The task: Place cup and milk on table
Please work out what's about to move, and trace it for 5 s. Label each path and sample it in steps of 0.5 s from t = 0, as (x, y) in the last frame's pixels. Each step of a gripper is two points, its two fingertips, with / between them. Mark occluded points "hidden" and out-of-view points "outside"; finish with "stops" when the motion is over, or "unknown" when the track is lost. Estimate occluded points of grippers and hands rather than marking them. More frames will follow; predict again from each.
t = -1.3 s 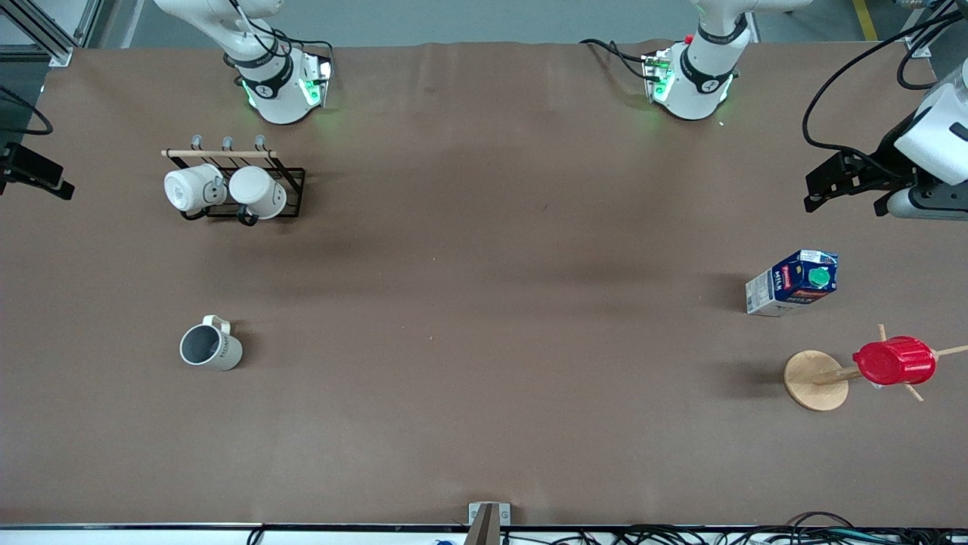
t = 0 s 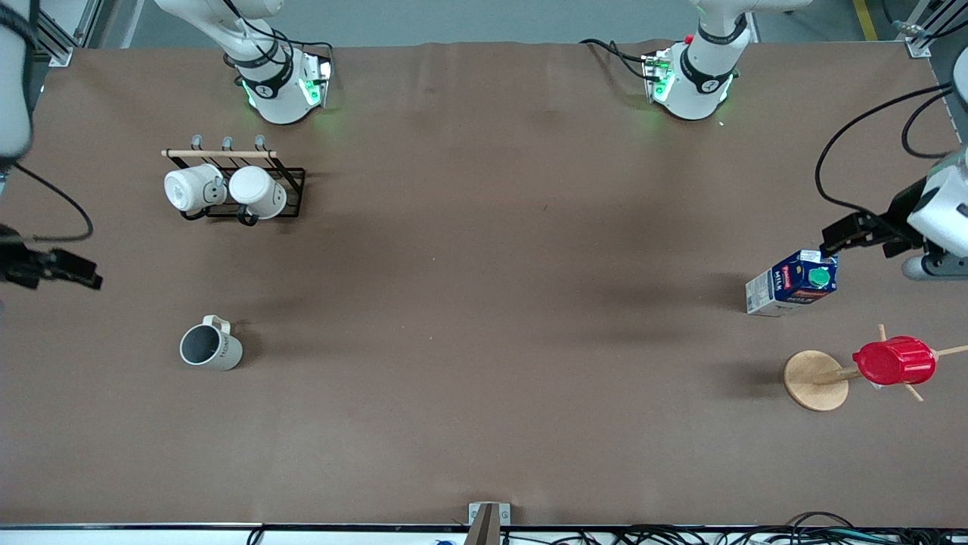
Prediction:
grey-white mug: (210, 344) (210, 344) (210, 344) (211, 344) (222, 344) (270, 326) (398, 288) (469, 276) (491, 273) stops
blue and white milk carton: (791, 283) (791, 283) (791, 283) (791, 283) (791, 283) (791, 283) (791, 283) (792, 284) (785, 288) (724, 293) (645, 288)
robot's left gripper: (825, 253)/(883, 252) (823, 275)/(875, 275) (800, 281)/(848, 280) (796, 280)/(842, 279) (795, 282)/(841, 281) (789, 285)/(834, 284) (788, 287)/(833, 287) (792, 289)/(825, 289) (794, 291)/(817, 291) (750, 295)/(775, 299) (648, 278)/(672, 282)
robot's right gripper: (37, 280)/(96, 281) (116, 336)/(163, 335) (156, 345)/(199, 343) (175, 349)/(206, 348) (193, 351)/(195, 351) (246, 331)/(248, 331) (385, 287)/(387, 287) (458, 277)/(460, 277) (474, 269)/(476, 269) (469, 271)/(483, 273) (421, 275)/(462, 283)

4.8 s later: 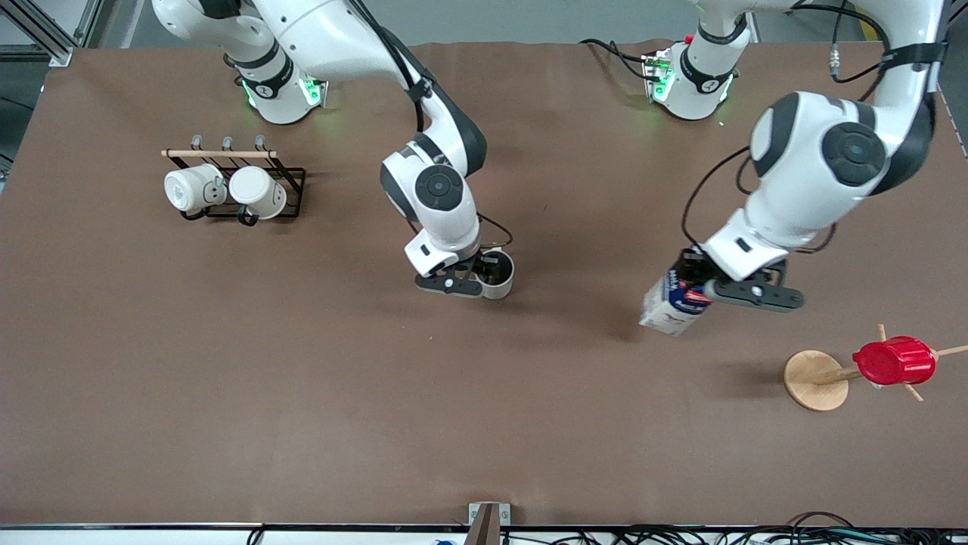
blue and white milk carton: (679, 295) (600, 278) (556, 264) (549, 260) stops
robot's left gripper: (688, 288)/(713, 292) (595, 265)/(619, 268) (552, 260)/(574, 262) (544, 258)/(566, 258) (542, 264)/(563, 264) (536, 262)/(562, 262) (535, 270)/(582, 269) (611, 272)/(665, 270) (730, 256)/(791, 261) (814, 222)/(880, 230) (788, 195)/(853, 200)
robot's right gripper: (455, 272)/(486, 276) (309, 286)/(356, 301) (117, 256)/(172, 268) (4, 198)/(67, 204) stops

